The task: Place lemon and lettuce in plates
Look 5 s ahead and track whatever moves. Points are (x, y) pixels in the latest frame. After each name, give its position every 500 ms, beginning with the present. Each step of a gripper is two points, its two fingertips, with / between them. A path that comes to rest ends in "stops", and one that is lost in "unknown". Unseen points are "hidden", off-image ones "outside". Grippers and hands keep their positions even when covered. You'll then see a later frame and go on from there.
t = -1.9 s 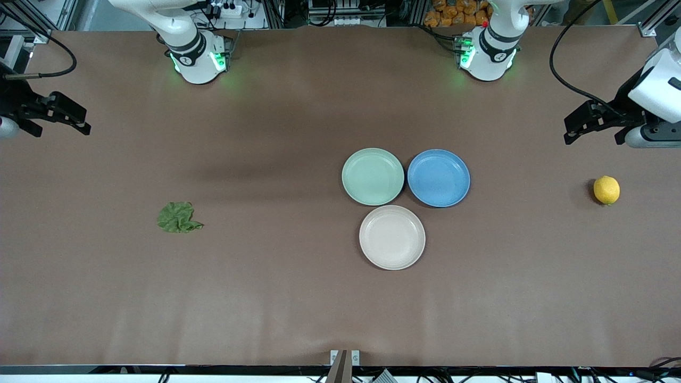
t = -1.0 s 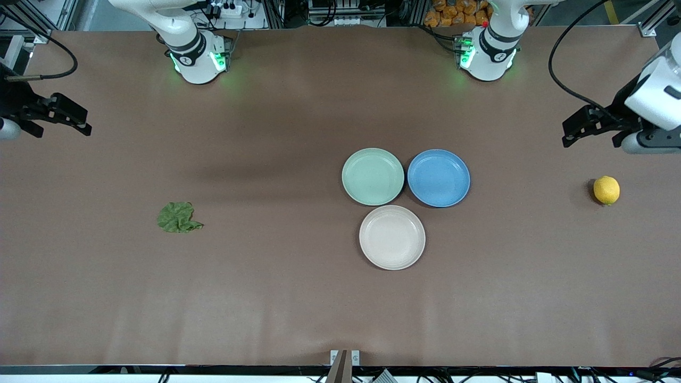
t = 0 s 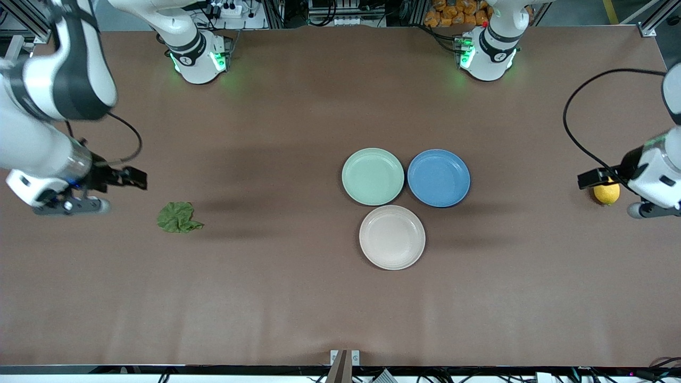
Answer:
green lettuce leaf: (179, 217) (179, 217) (179, 217) (179, 217) (181, 218) (226, 209) (316, 190) (365, 179) (382, 175) stops
yellow lemon: (606, 190) (606, 190) (606, 190) (606, 191) (605, 191) (604, 191) (603, 191) (603, 192) (600, 197) (588, 212) (552, 224)
robot's left gripper: (582, 186)/(622, 180) (586, 194)/(621, 188) (584, 185)/(619, 183) (595, 179)/(629, 180) (591, 185)/(624, 188) (590, 187)/(622, 191) (590, 187)/(621, 191) (593, 190)/(615, 193) (594, 198)/(616, 201) (576, 213)/(600, 215) (543, 225)/(565, 223)
robot's right gripper: (107, 189)/(144, 187) (148, 221)/(178, 219) (162, 219)/(188, 218) (176, 219)/(186, 219) (178, 219)/(179, 219) (206, 210)/(207, 210) (319, 188)/(320, 188) (375, 170)/(376, 171) (368, 170)/(387, 176) (302, 181)/(336, 186) (122, 154)/(164, 161)

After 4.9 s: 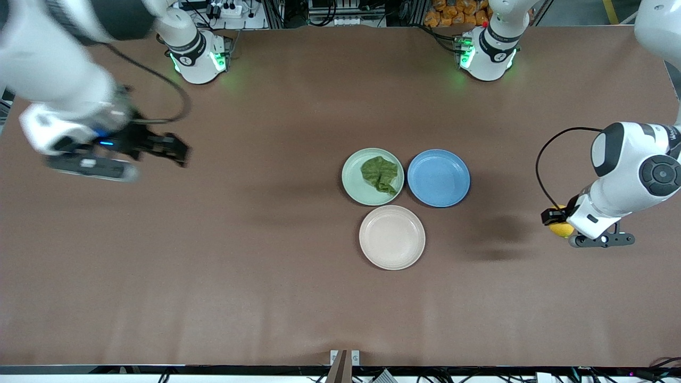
yellow lemon: (562, 223) (503, 226) (442, 231) (414, 240) (410, 242) stops
robot's left gripper: (547, 223)/(570, 222) (493, 231)/(514, 226) (428, 234)/(446, 227) (401, 242)/(421, 232) (412, 252)/(436, 238) (469, 253)/(488, 230) (480, 231)/(496, 209) (494, 234)/(511, 213) (531, 225)/(553, 207) (522, 209)/(551, 195) (516, 184)/(545, 174)
robot's right gripper: (142, 157)/(184, 163) (85, 157)/(127, 165) (64, 164)/(107, 169) (60, 170)/(100, 174) (43, 167)/(86, 169) (41, 158)/(83, 159) (45, 153)/(86, 154) stops

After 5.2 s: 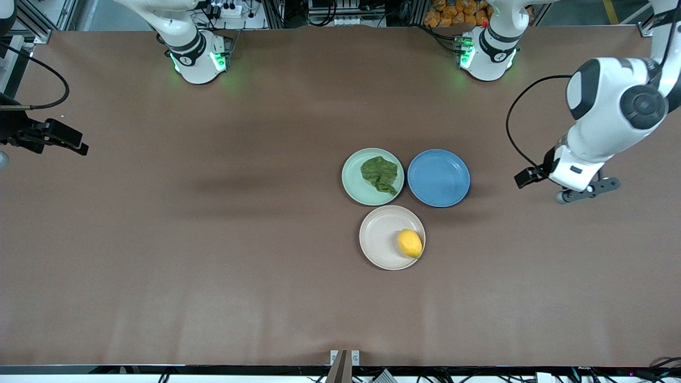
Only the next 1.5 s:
robot's left gripper: (521, 187)/(552, 178) (550, 178)/(589, 171) (557, 142)/(600, 139) (555, 130)/(599, 129)

